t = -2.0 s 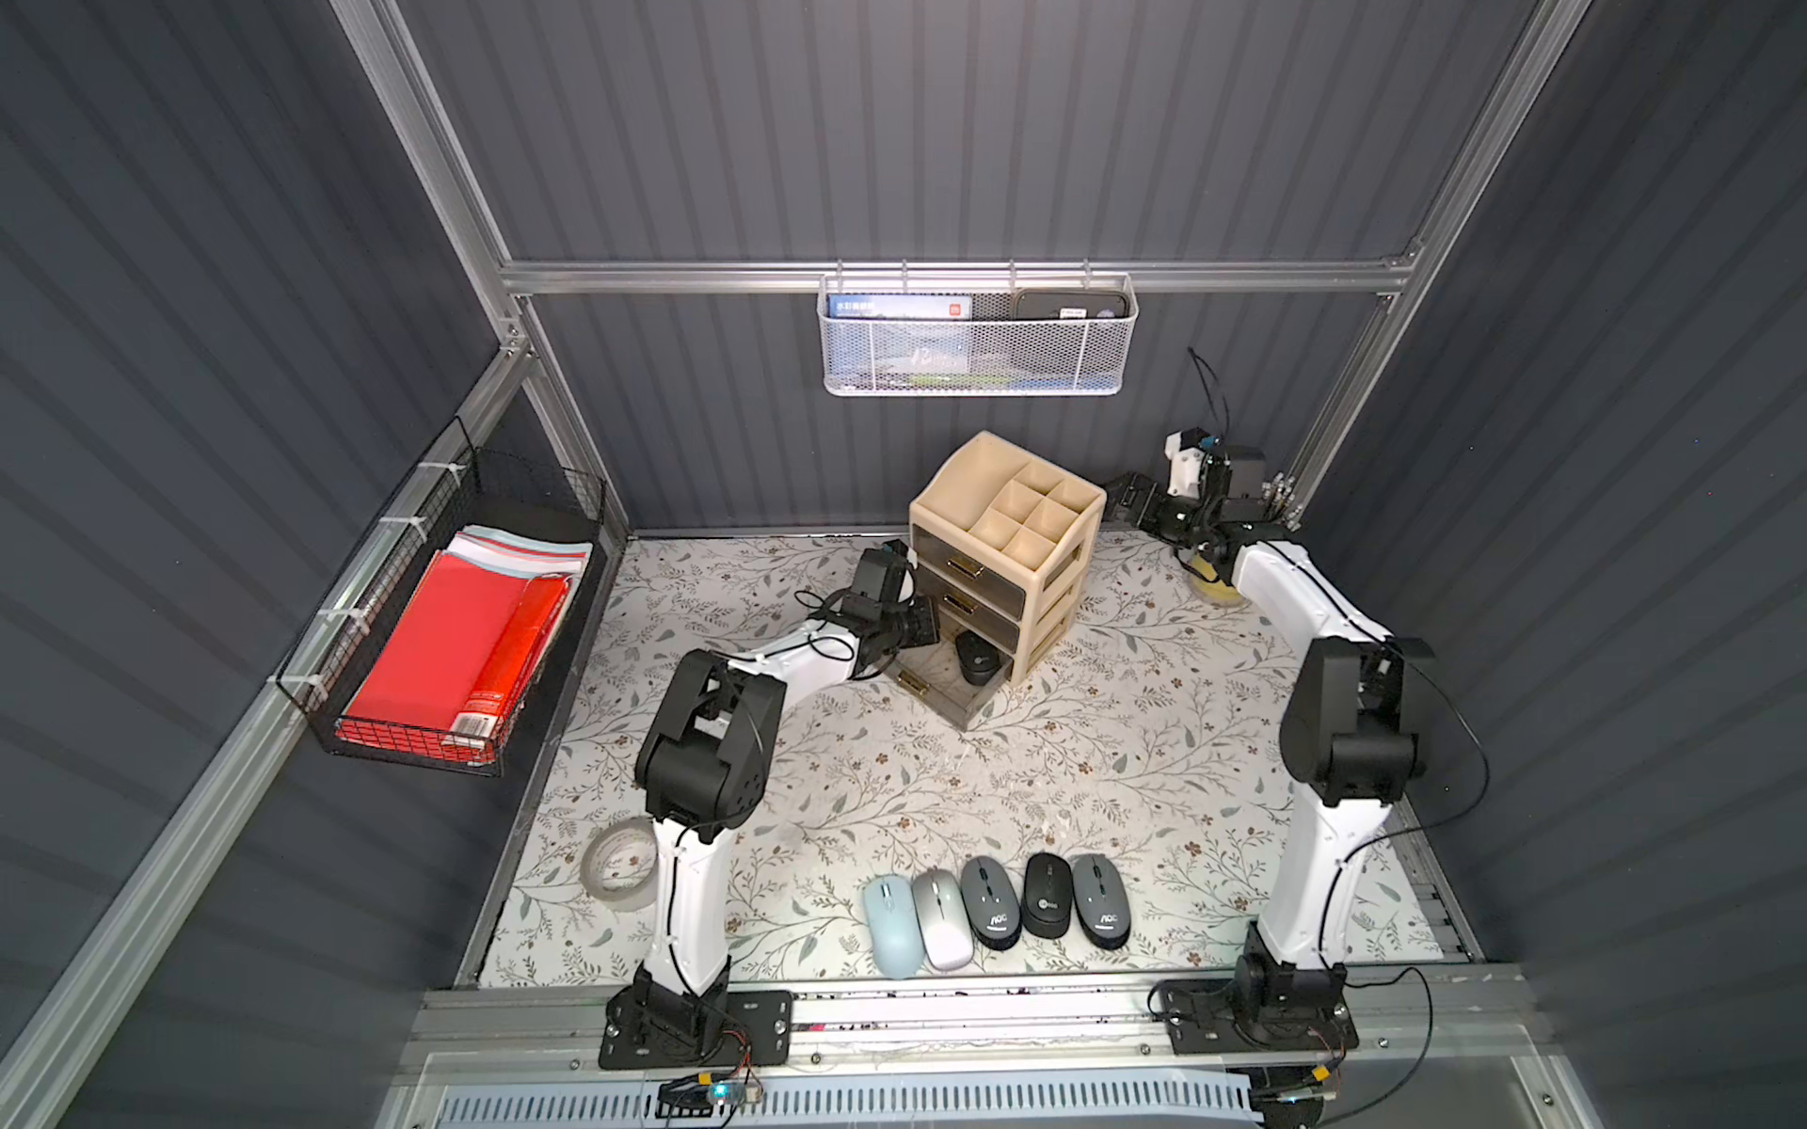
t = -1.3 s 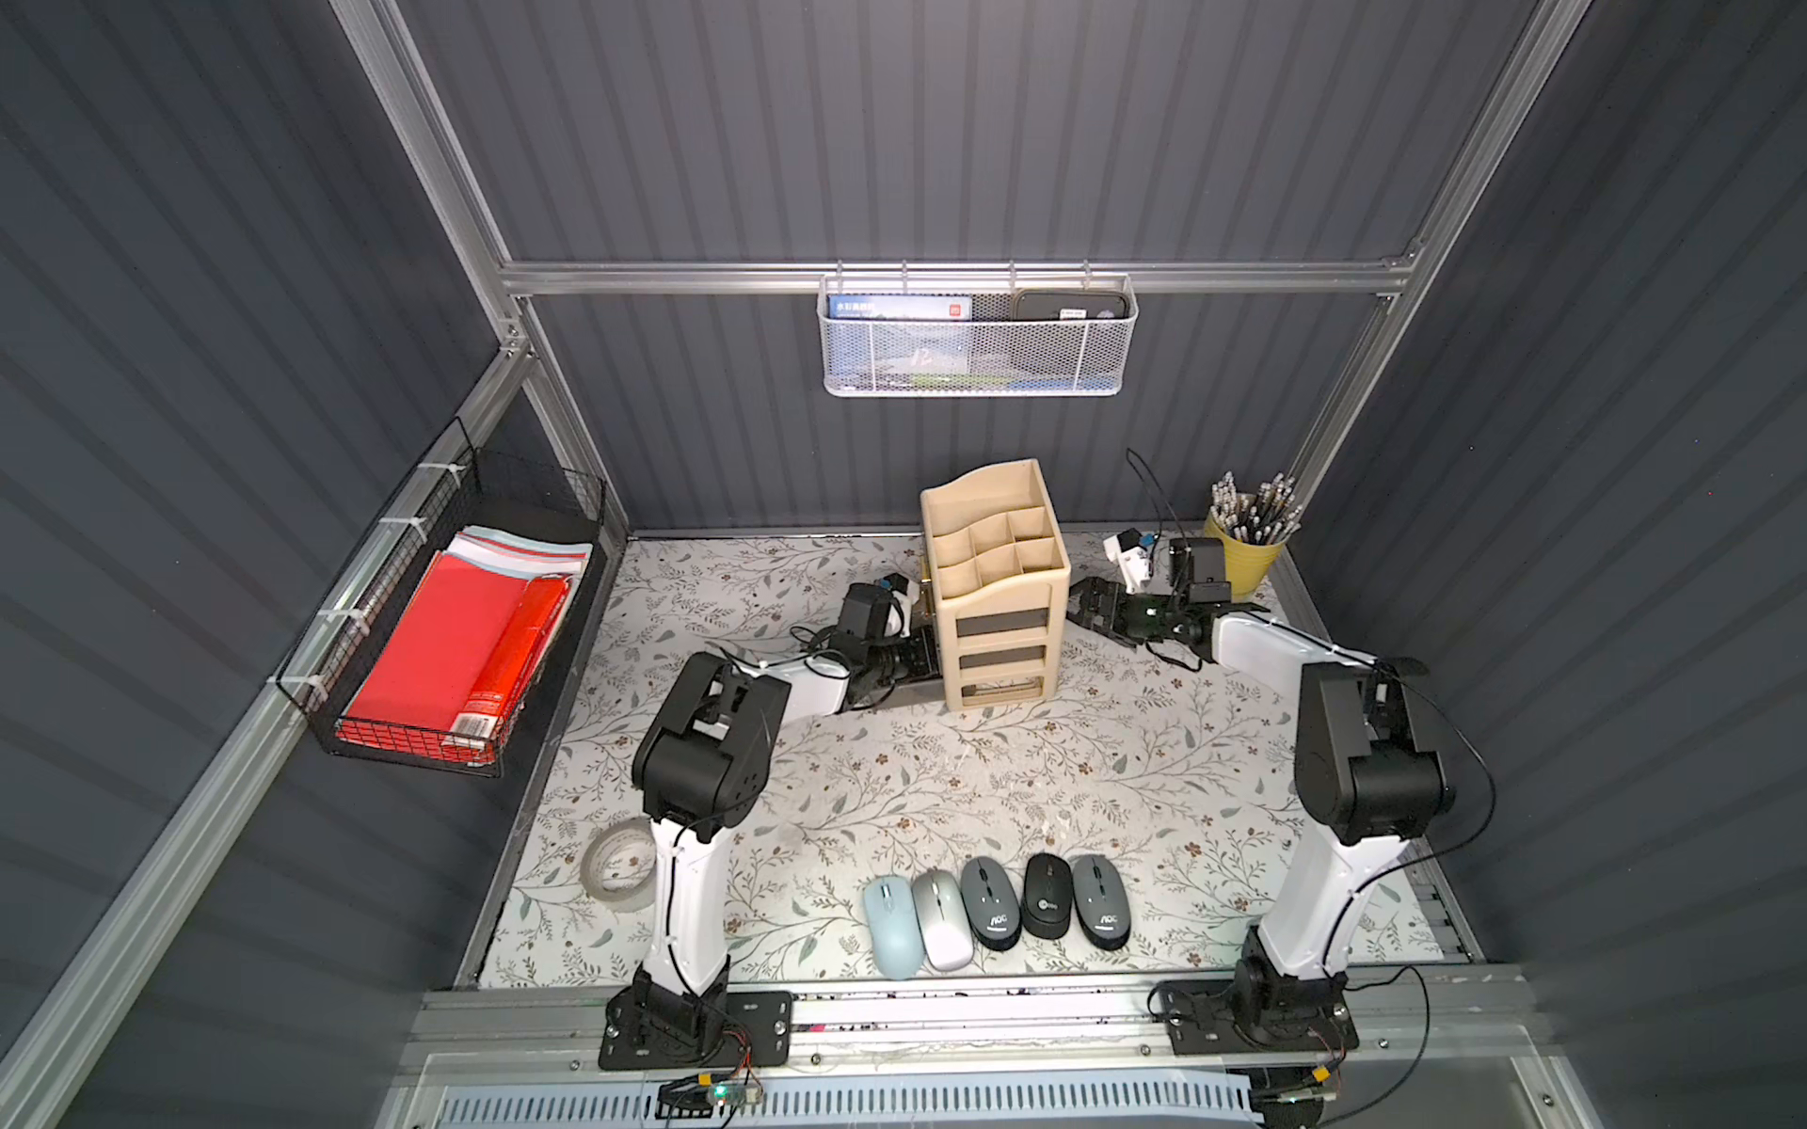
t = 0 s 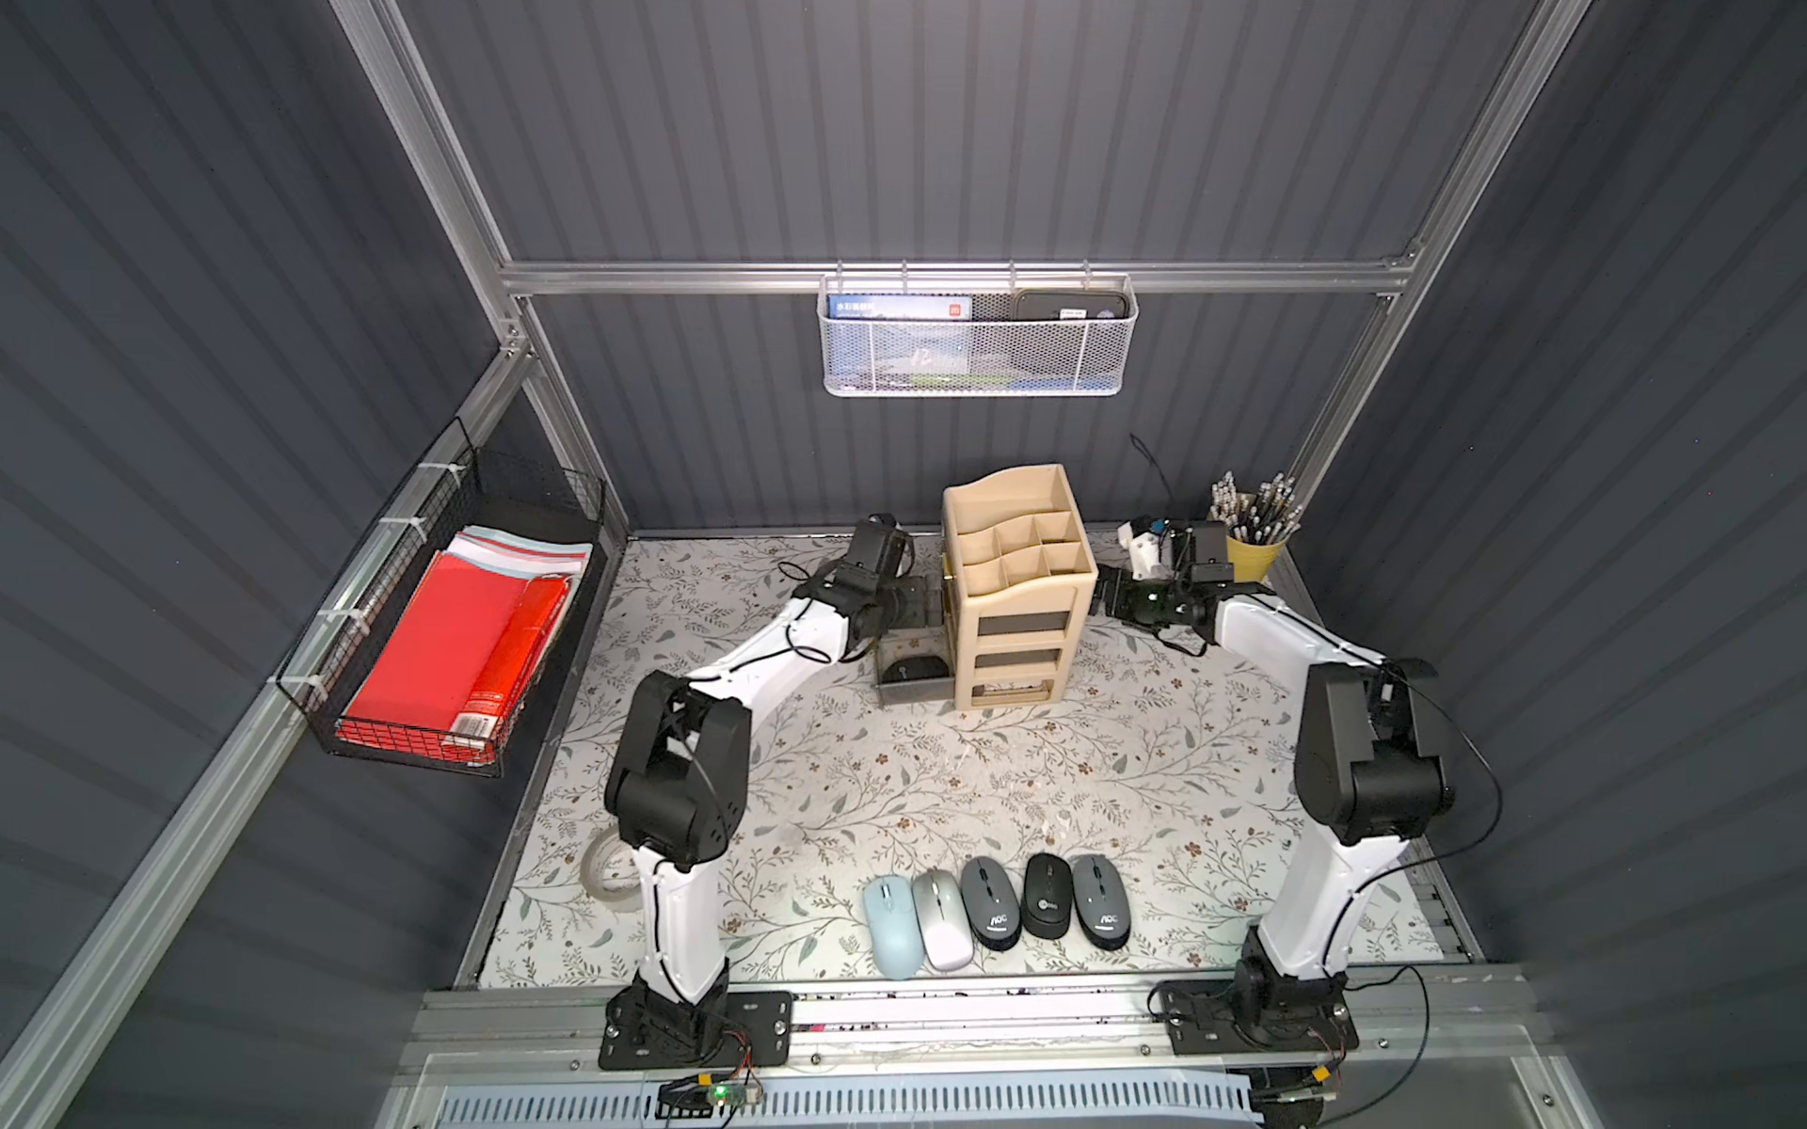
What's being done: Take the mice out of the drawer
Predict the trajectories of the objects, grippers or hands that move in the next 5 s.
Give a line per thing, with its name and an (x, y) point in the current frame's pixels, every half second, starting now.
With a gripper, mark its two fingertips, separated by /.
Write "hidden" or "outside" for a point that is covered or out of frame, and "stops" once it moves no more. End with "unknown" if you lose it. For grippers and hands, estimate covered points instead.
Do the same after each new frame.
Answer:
beige desk organizer: (1016, 587) (1032, 590) (1047, 592) (1050, 589) (1050, 587) (1058, 588) (1068, 592) stops
translucent grey drawer: (915, 658) (930, 656) (946, 655) (949, 655) (949, 655) (957, 665) (969, 673) (976, 675) stops
black computer mouse: (915, 669) (929, 670) (943, 671) (946, 672) (946, 672) (958, 683) (976, 697) stops
robot's left gripper: (884, 604)/(941, 600) (881, 593)/(941, 584) (918, 628)/(977, 617) (726, 600)/(785, 572) (718, 633)/(778, 606) stops
robot's right gripper: (1059, 591)/(1103, 606) (1069, 514)/(1127, 520) (1002, 494)/(1066, 473) (902, 580)/(940, 522) (926, 636)/(939, 582) (951, 693)/(957, 637) (973, 714)/(974, 650) (980, 740)/(979, 681) (948, 694)/(948, 630) (975, 696)/(972, 640) (987, 730)/(982, 670)

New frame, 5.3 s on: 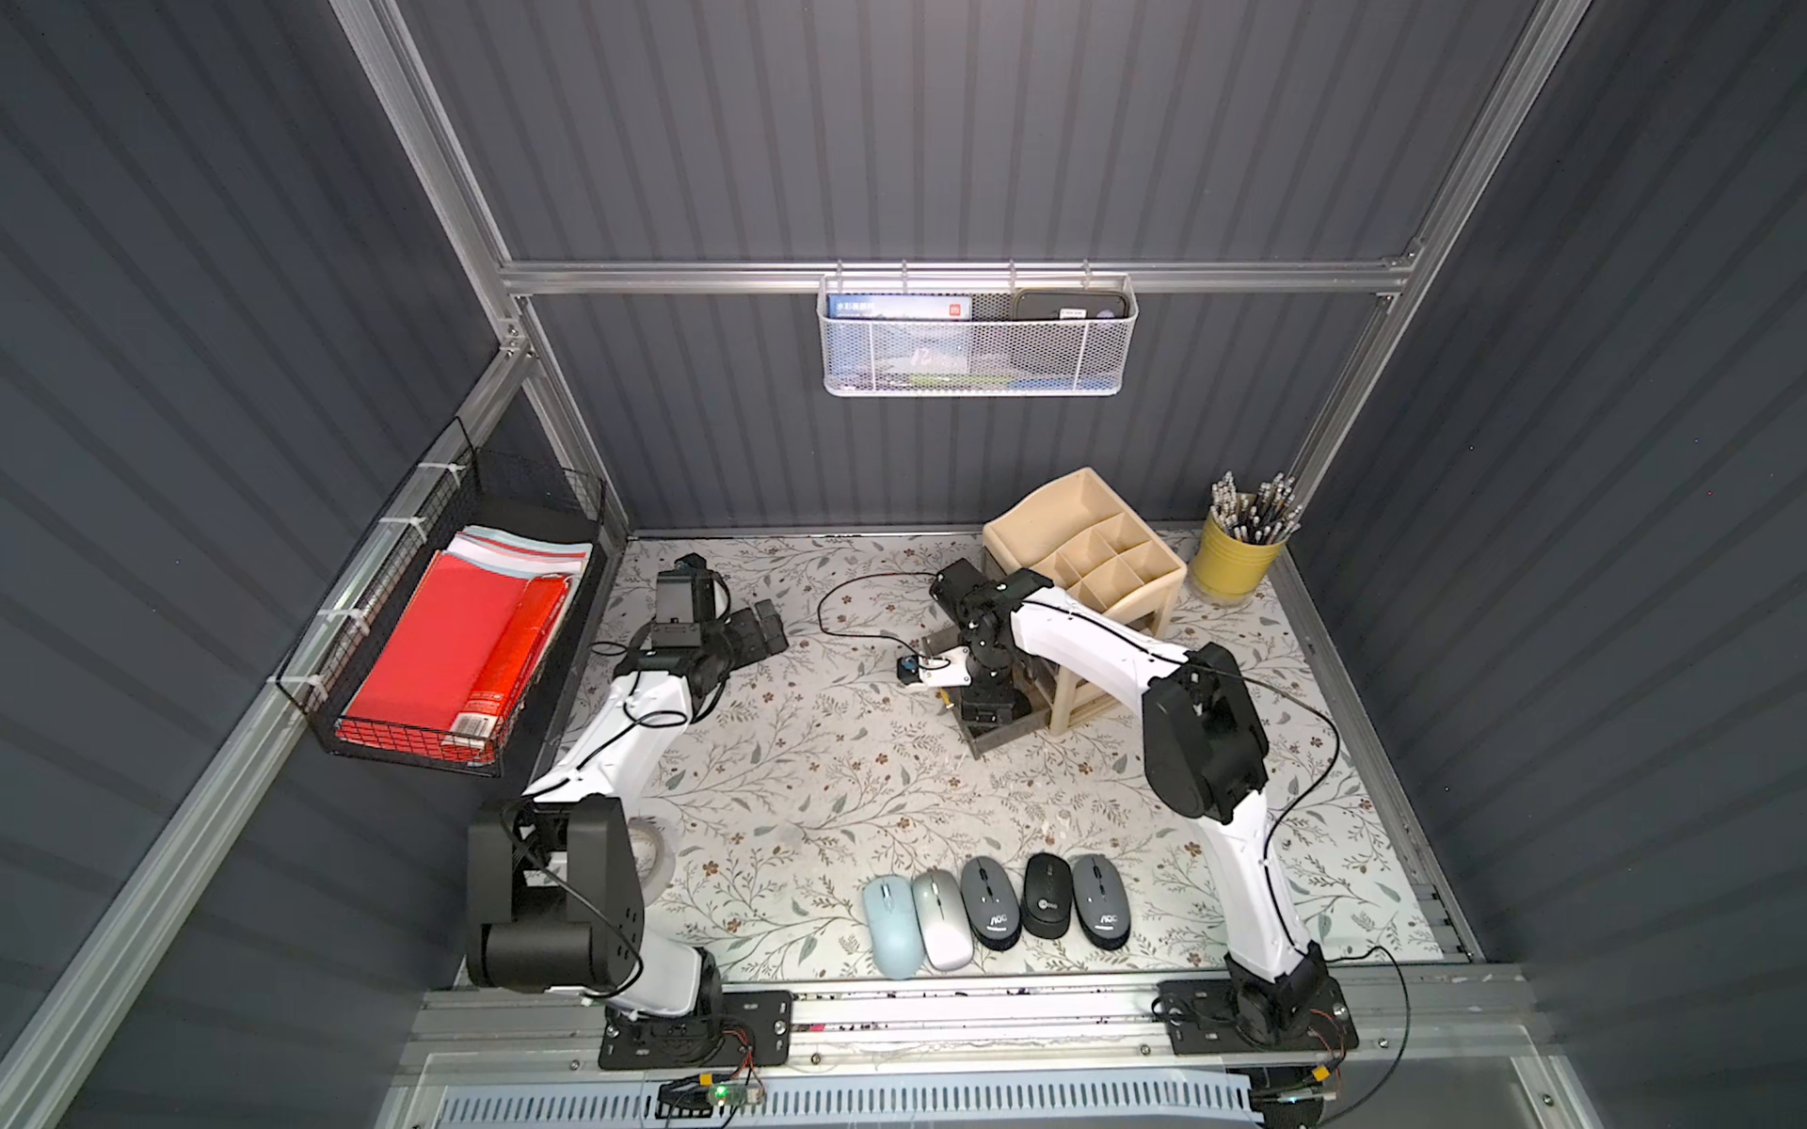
robot's left gripper: (718, 644)/(779, 620) (717, 644)/(779, 620) (716, 644)/(778, 621) (715, 644)/(777, 621) (715, 645)/(777, 621) (716, 645)/(777, 622) (725, 632)/(785, 610) (853, 621)/(911, 622) (965, 657)/(966, 657) (1001, 699)/(1002, 699) (1000, 680)/(1001, 680)
robot's right gripper: (977, 729)/(974, 673) (947, 688)/(956, 632) (955, 712)/(962, 657) (958, 722)/(966, 670) (966, 706)/(973, 675) (960, 697)/(969, 655) (909, 650)/(927, 589) (964, 551)/(1022, 499) (1070, 538)/(1143, 518) (1060, 534)/(1131, 514) (1055, 533)/(1125, 513)

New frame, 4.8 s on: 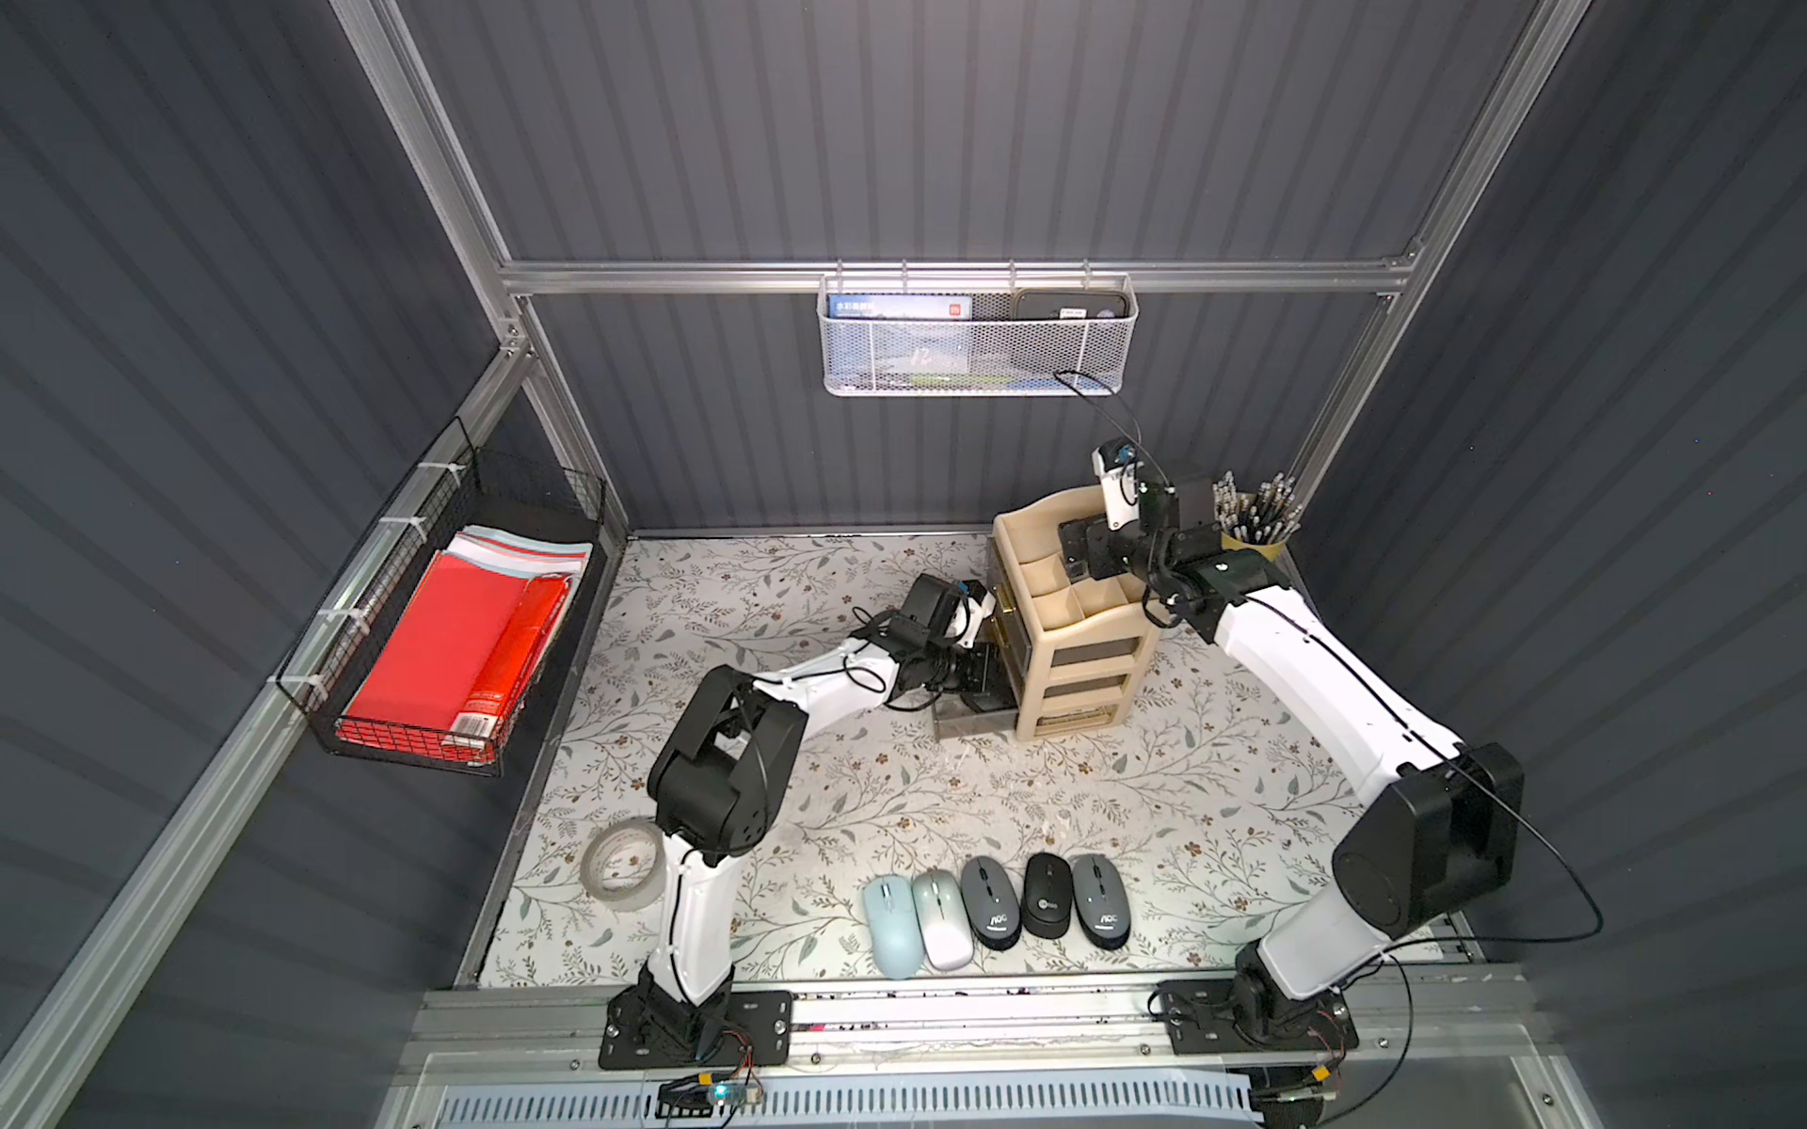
black computer mouse: (982, 694) (971, 703) (968, 700) (968, 700) (968, 700) (975, 707) (985, 714) (986, 714) (988, 706) (974, 682) (960, 658)
robot's left gripper: (1006, 678)/(1007, 678) (989, 681)/(990, 681) (941, 594)/(990, 595) (800, 594)/(865, 583) (704, 613)/(770, 589) (711, 623)/(775, 599) stops
robot's right gripper: (1058, 533)/(1129, 513) (1052, 533)/(1121, 512) (1053, 528)/(1122, 508) (953, 451)/(1015, 398) (925, 674)/(938, 610) (956, 712)/(963, 651) (969, 734)/(971, 671) (972, 735)/(976, 676) (978, 726)/(984, 687) (974, 723)/(980, 686) (933, 668)/(941, 625)

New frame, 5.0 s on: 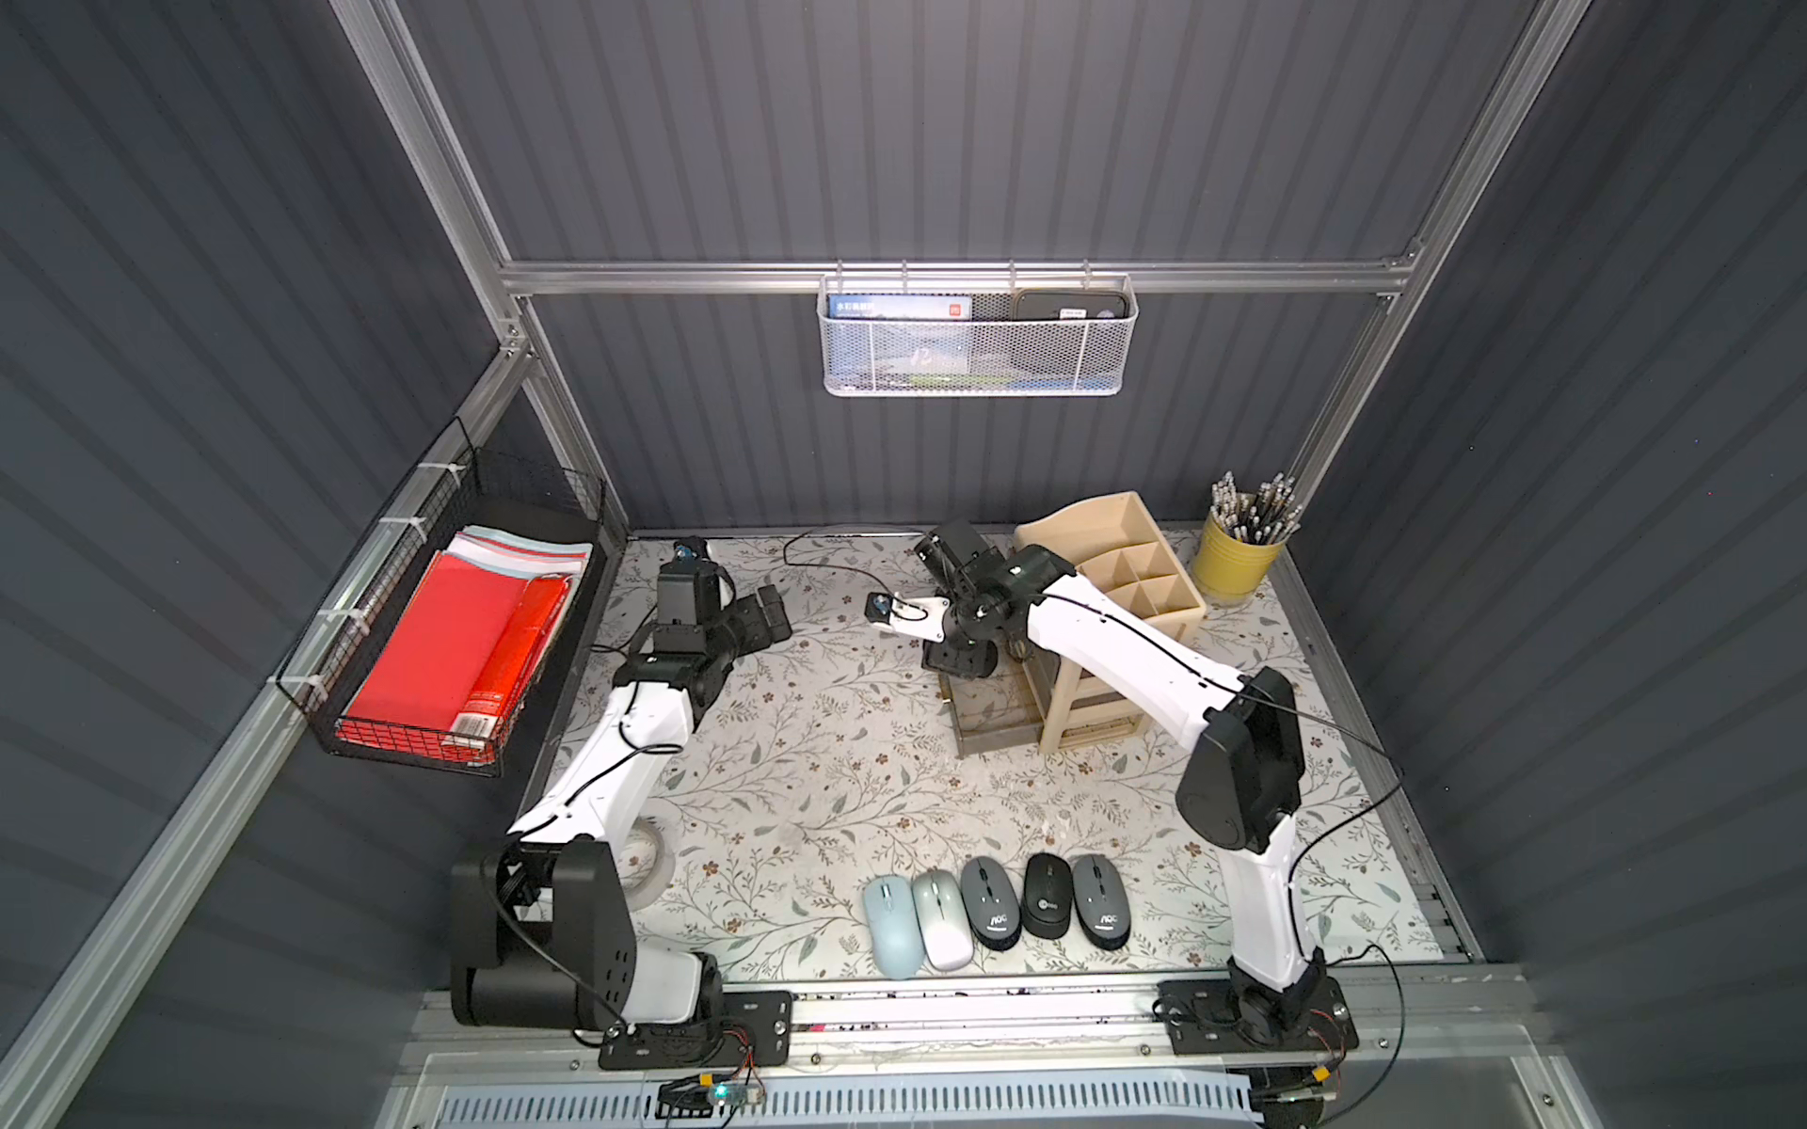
beige desk organizer: (1104, 621) (1104, 621) (1104, 621) (1100, 617) (1096, 613) (1095, 612) (1095, 612) (1073, 617) (1008, 602) stops
translucent grey drawer: (994, 689) (994, 689) (994, 689) (991, 684) (989, 678) (988, 677) (1006, 673) (1042, 666) (977, 656) stops
black computer mouse: (960, 658) (1036, 738) (1112, 819) (1092, 817) (1071, 816) stops
robot's left gripper: (715, 621)/(780, 600) (723, 619)/(787, 599) (733, 614)/(796, 596) (736, 618)/(798, 599) (761, 624)/(822, 608) (841, 676)/(900, 662) (898, 664)/(955, 653) (934, 654)/(991, 644) (866, 674)/(925, 657) (796, 646)/(856, 617) (830, 619)/(890, 590)
robot's right gripper: (933, 668)/(941, 625) (1003, 806)/(1026, 766) (1084, 787)/(1129, 780) (1059, 796)/(1101, 793) (1034, 792)/(1101, 786) (1062, 605)/(1134, 602) (1223, 561)/(1278, 599) (1075, 612)/(1105, 643) (1016, 593)/(1047, 622) (1042, 599)/(1078, 626) (1036, 612)/(1074, 637)

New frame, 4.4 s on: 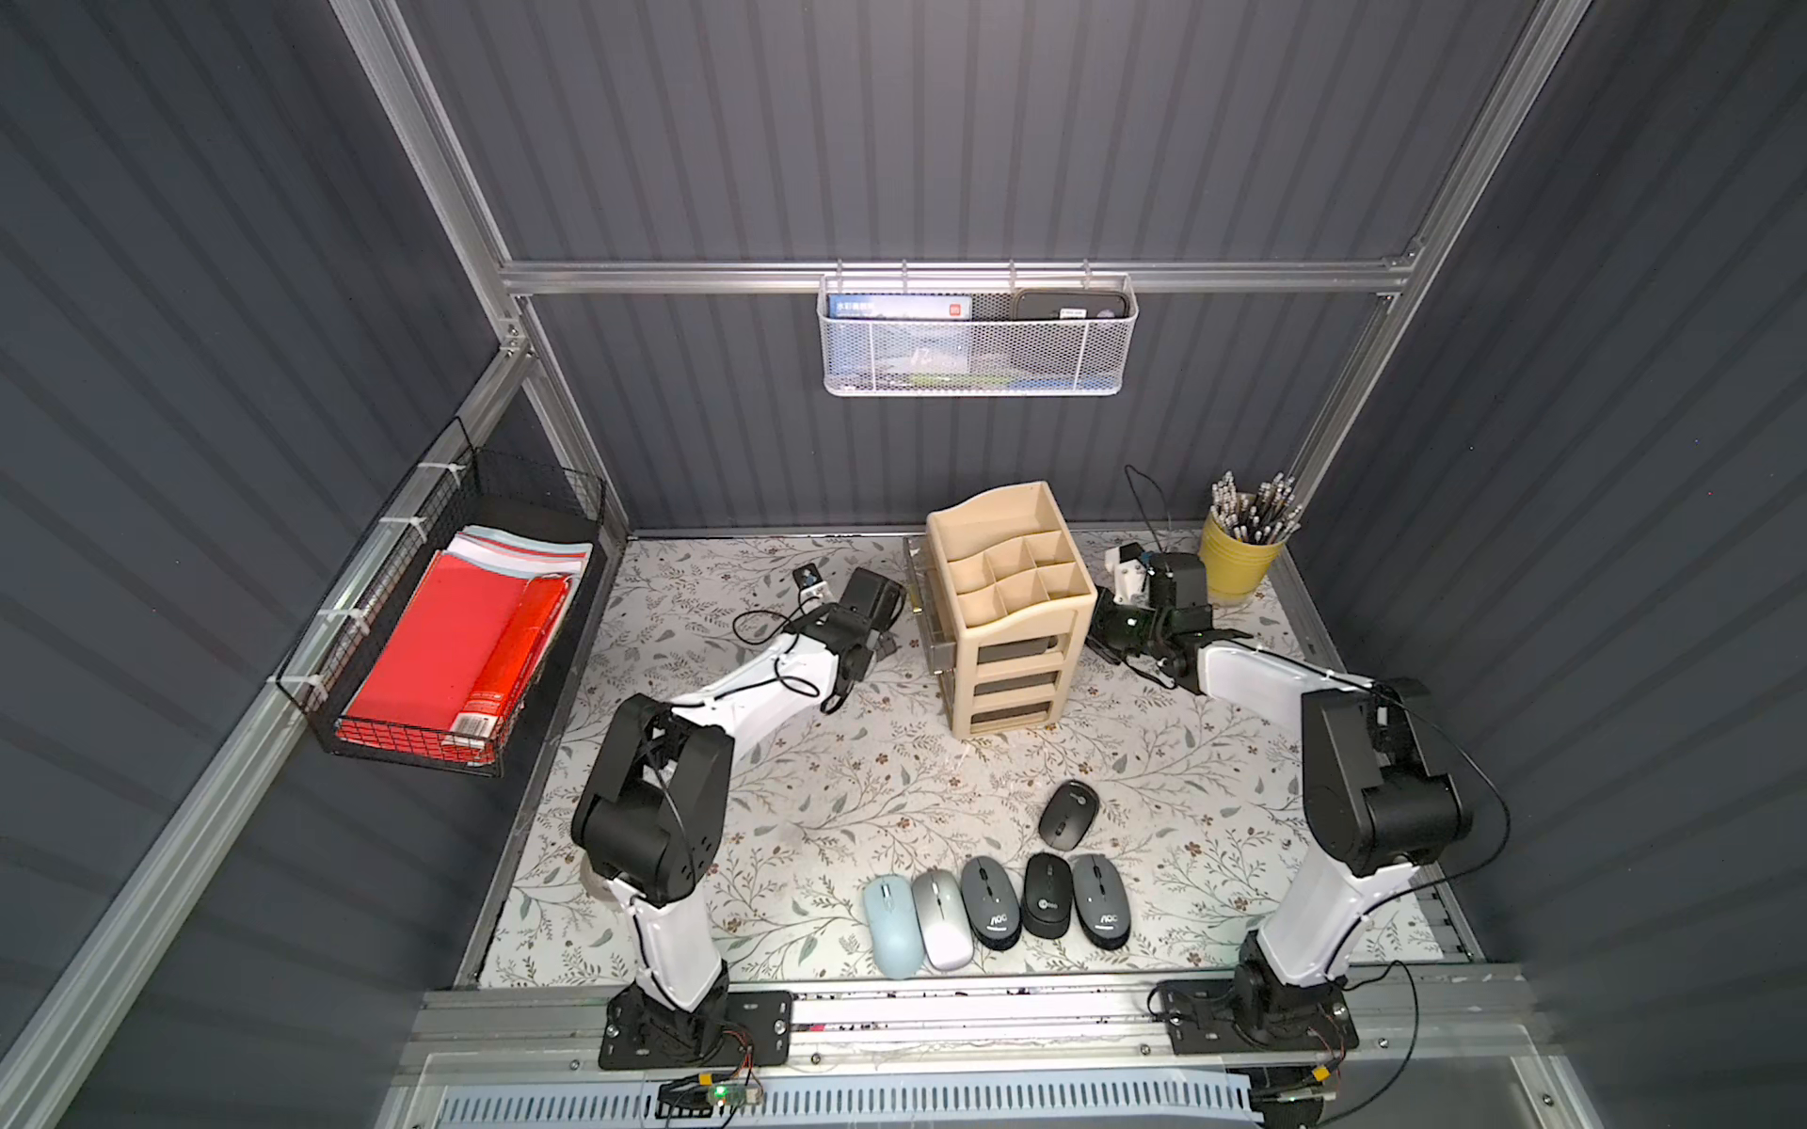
beige desk organizer: (1008, 607) (1013, 605) (1018, 603) (1029, 602) (1057, 605) (1059, 610) (1064, 611) (1088, 619) (1112, 627) (1108, 624) (1064, 613)
translucent grey drawer: (977, 660) (966, 653) (955, 646) (956, 645) (995, 660) (978, 658) (986, 658) (1003, 661) (1019, 663) (1019, 661) (1040, 660)
robot's left gripper: (801, 660)/(862, 632) (839, 614)/(900, 586) (776, 631)/(833, 597) (864, 584)/(922, 550) (854, 650)/(912, 622) (845, 645)/(903, 618) (881, 630)/(941, 606) (882, 606)/(944, 581) (825, 615)/(885, 586) (817, 645)/(873, 620) (912, 658)/(968, 634)
robot's right gripper: (1036, 600)/(1072, 628) (1030, 613)/(1069, 637) (1057, 597)/(1096, 623) (1042, 611)/(1092, 634) (1111, 554)/(1162, 582) (1150, 621)/(1168, 663) (1124, 652)/(1153, 693) (1140, 658)/(1175, 704) (1186, 635)/(1206, 687) (1155, 590)/(1138, 635) (1095, 595)/(1084, 639)

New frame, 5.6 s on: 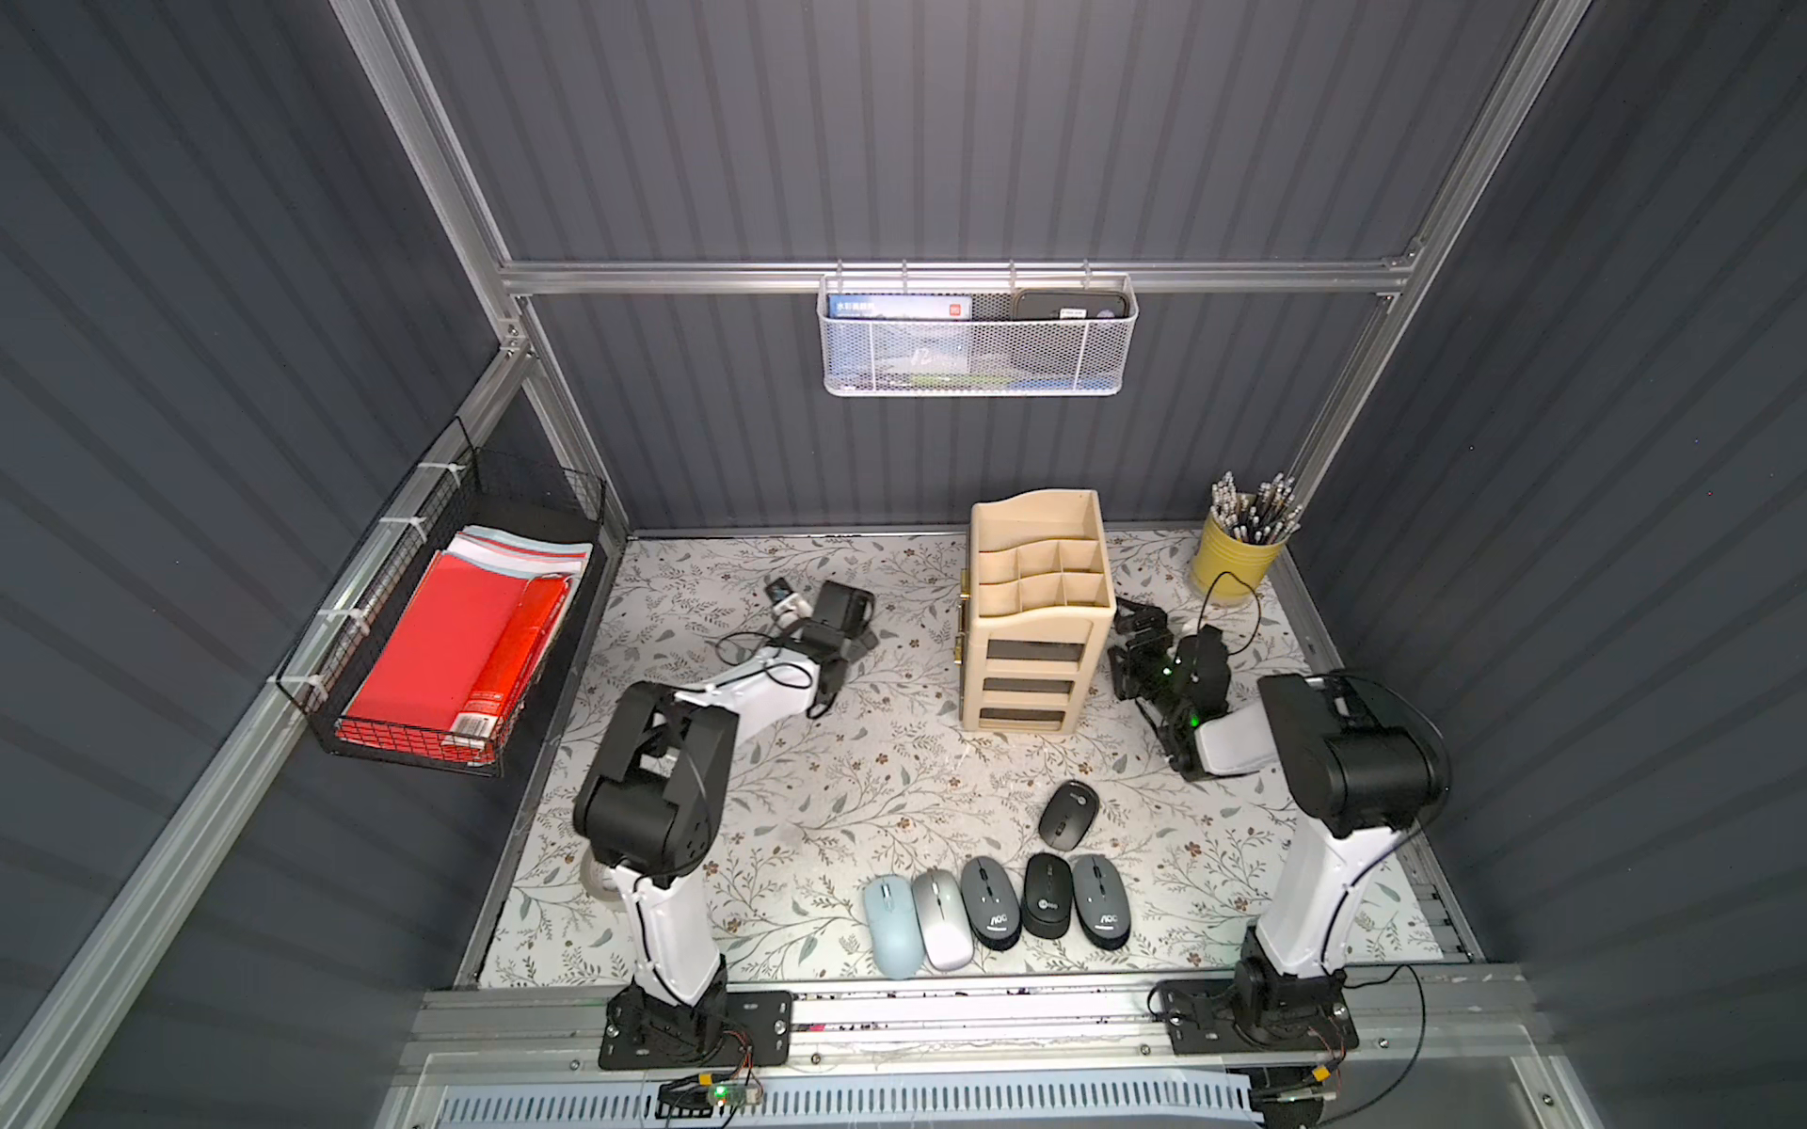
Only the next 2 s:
robot's left gripper: (797, 663)/(850, 627) (699, 651)/(760, 626) (676, 658)/(744, 637) stops
robot's right gripper: (1110, 601)/(1109, 648) (1169, 597)/(1207, 645) (1204, 643)/(1261, 681) (1196, 659)/(1263, 680) (1176, 671)/(1246, 684)

